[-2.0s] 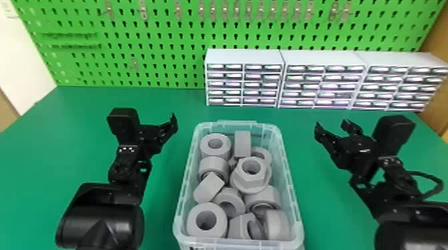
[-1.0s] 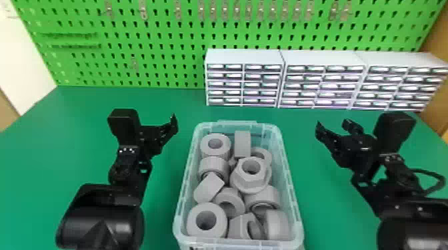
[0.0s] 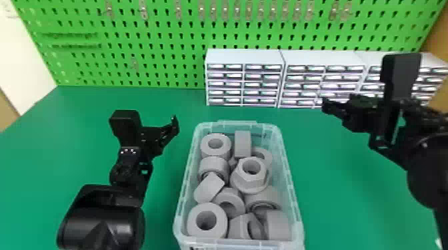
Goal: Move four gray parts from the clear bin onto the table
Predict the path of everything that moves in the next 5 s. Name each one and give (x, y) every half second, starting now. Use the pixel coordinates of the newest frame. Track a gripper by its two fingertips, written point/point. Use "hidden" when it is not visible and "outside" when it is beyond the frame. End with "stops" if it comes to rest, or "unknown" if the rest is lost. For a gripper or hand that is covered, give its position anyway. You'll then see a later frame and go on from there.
robot's right gripper: (325, 98)/(350, 96) (315, 99)/(339, 96) (292, 105)/(314, 101) (261, 123)/(281, 117) (249, 136)/(268, 129) (252, 143)/(271, 137) (250, 143)/(269, 136) (256, 141)/(275, 134) (258, 151)/(276, 144) (252, 160)/(270, 152) (249, 167)/(266, 160)

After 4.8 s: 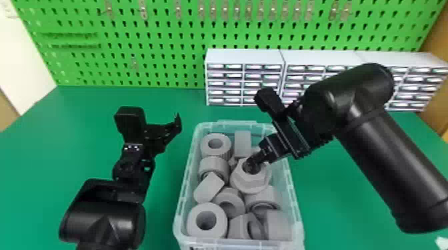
gray hex flange nut: (251, 175) (251, 175) (247, 173) (244, 164) (247, 144) (262, 130) (285, 119) (309, 121) (329, 133) (337, 153) (342, 176)
robot's right gripper: (249, 165)/(267, 157) (249, 169)/(264, 163) (252, 169)/(256, 167) (249, 161)/(252, 159) (253, 136)/(257, 135) (269, 123)/(273, 122) (293, 114)/(297, 113) (318, 117)/(323, 116) (341, 129)/(345, 129) (352, 152)/(357, 152) (352, 176)/(356, 176)

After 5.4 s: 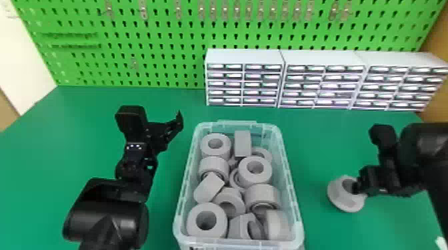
gray hex flange nut: (346, 193) (349, 203) stops
robot's right gripper: (356, 192)/(360, 192) (358, 202)/(363, 203) (351, 200)/(368, 203) (350, 191)/(367, 193) (344, 161)/(367, 163) (332, 141)/(356, 142) (309, 124)/(331, 124) (292, 126)/(314, 124) (270, 133)/(291, 128) (258, 144)/(278, 137) (251, 153)/(270, 145)

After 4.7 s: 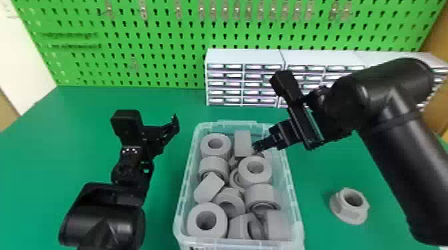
gray cylindrical spacer: (255, 172) (255, 172) (255, 172) (255, 172) (254, 172) (255, 172) (254, 173) (254, 174) (254, 173) (254, 170) (253, 161)
robot's right gripper: (255, 148)/(274, 141) (248, 155)/(267, 147) (242, 167)/(261, 159) (241, 174)/(260, 165) (240, 178)/(257, 169) (234, 177)/(252, 168) (234, 178)/(252, 169) (237, 180)/(244, 176) (240, 179)/(247, 175) (240, 175)/(246, 172) (238, 164)/(244, 161)

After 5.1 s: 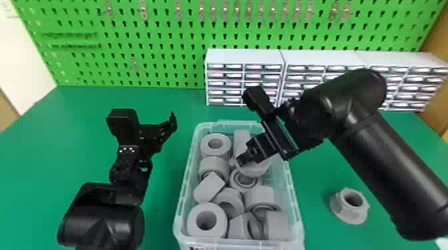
gray cylindrical spacer: (253, 159) (260, 141) (279, 128) (305, 125) (324, 132) (331, 148) (330, 165) (324, 178) (320, 185) (318, 191) (316, 196)
robot's left gripper: (136, 113)/(173, 113) (136, 113)/(173, 113) (136, 114)/(173, 114) (136, 114)/(174, 114) (141, 113)/(178, 113) (142, 111)/(179, 111) stops
robot's right gripper: (239, 162)/(245, 159) (245, 143)/(251, 141) (263, 129)/(270, 127) (289, 122)/(296, 121) (312, 128)/(319, 127) (319, 141)/(326, 141) (314, 164)/(321, 164) (308, 175)/(315, 175) (304, 182)/(310, 182) (302, 189)/(308, 189) (300, 193)/(306, 193)

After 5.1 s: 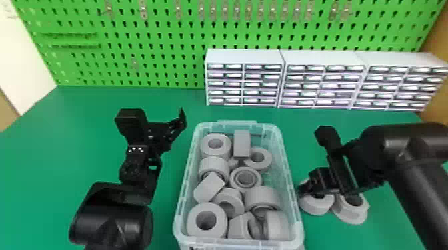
robot's right gripper: (300, 193)/(306, 193) (296, 194)/(315, 193) (296, 176)/(316, 175) (291, 143)/(311, 141) (277, 135)/(296, 132) (262, 138)/(281, 133) (252, 145)/(271, 139) (247, 157)/(265, 150) (242, 165)/(260, 157) (241, 172)/(259, 164) (238, 175)/(256, 167)

